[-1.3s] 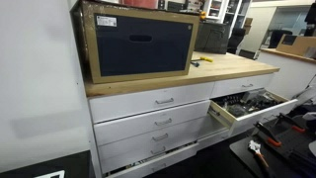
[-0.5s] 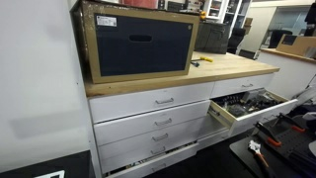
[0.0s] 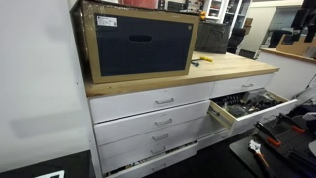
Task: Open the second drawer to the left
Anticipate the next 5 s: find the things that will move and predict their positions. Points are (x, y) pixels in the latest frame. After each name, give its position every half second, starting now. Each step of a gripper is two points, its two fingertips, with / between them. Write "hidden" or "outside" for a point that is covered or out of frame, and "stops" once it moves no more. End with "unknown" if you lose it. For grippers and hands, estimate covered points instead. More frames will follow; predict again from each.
gripper: (305, 42)/(293, 41) (284, 54)/(273, 54) (274, 67)/(263, 68) (266, 80)/(252, 81) (252, 87)/(235, 86) (238, 95)/(221, 94) (229, 105)/(212, 104) (219, 115)/(203, 115) (208, 120)/(193, 121) (197, 123)/(182, 123) (197, 123)/(182, 122)

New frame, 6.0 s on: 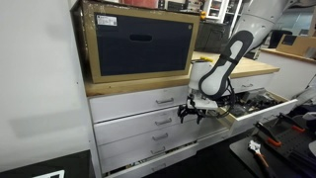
gripper: (197, 123)/(182, 122) (190, 128)/(175, 128) (185, 129)/(169, 129) (192, 128)/(176, 126) (196, 125)/(182, 121) (182, 124)/(169, 118) (179, 127)/(166, 120) (175, 128)/(163, 121) (175, 128)/(163, 120) (175, 130)/(163, 122) (174, 130)/(163, 122)

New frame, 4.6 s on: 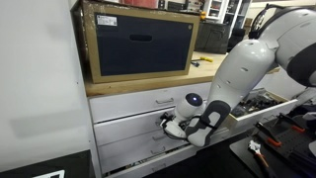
white drawer with metal handle: (153, 123) (153, 123) (153, 124) (154, 126) stops
gripper: (175, 130)/(163, 122) (174, 131)/(162, 123) (175, 132)/(163, 124) (178, 131)/(165, 126) (181, 131)/(167, 129) (182, 129)/(168, 130) (182, 127)/(168, 129) (182, 127)/(168, 129) (182, 128)/(168, 129) (182, 128)/(168, 130) (182, 129)/(168, 127)

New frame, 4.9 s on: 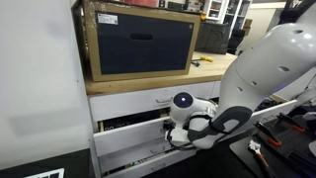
white drawer with metal handle: (156, 129) (155, 126) (155, 126) (155, 126) (155, 126) (155, 126) (155, 126) (155, 126) (155, 127) (158, 133) (162, 138)
gripper: (183, 130)/(168, 129) (179, 116)/(165, 110) (177, 107)/(163, 98) (173, 114)/(161, 103) (167, 121)/(157, 108) (157, 123)/(149, 109) (150, 126)/(143, 112) (149, 126)/(143, 112) (147, 134)/(141, 119) (137, 149)/(129, 133) (128, 160)/(118, 141)

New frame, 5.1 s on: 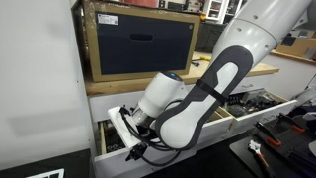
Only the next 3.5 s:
gripper: (128, 158)/(117, 139) (131, 135)/(115, 119) (138, 103)/(114, 91) (149, 85)/(121, 81) (166, 79)/(143, 79) (187, 71)/(168, 72) (201, 70)/(184, 70) (209, 69)/(190, 68)

